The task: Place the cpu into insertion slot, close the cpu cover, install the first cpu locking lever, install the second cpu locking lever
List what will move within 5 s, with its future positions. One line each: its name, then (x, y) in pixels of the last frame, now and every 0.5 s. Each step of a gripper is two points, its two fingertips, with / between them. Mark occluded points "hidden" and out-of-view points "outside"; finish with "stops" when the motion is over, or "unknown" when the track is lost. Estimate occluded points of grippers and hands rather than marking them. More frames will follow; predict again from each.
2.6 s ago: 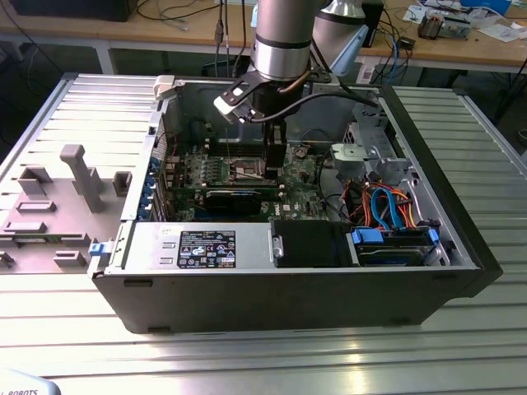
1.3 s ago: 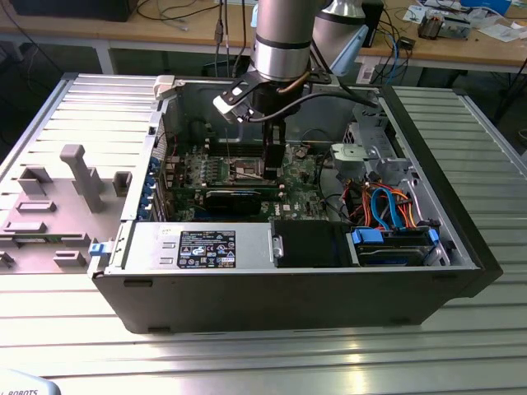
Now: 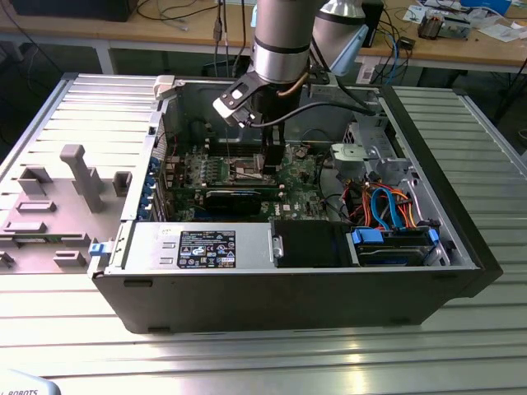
gripper: (268, 174)/(267, 158) (262, 174)/(261, 158) (262, 174)/(260, 158) (261, 175)/(260, 159) stops

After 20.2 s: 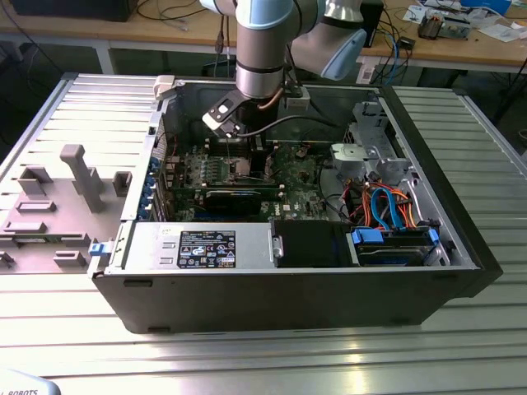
gripper: (254, 180)/(252, 162) (255, 181)/(251, 163) (255, 181)/(251, 163) (256, 182)/(251, 164) (256, 181)/(251, 163) (256, 179)/(251, 161) (256, 174)/(251, 155) (256, 166)/(252, 147) (255, 162)/(253, 152) (254, 164)/(254, 164) (254, 166)/(254, 166)

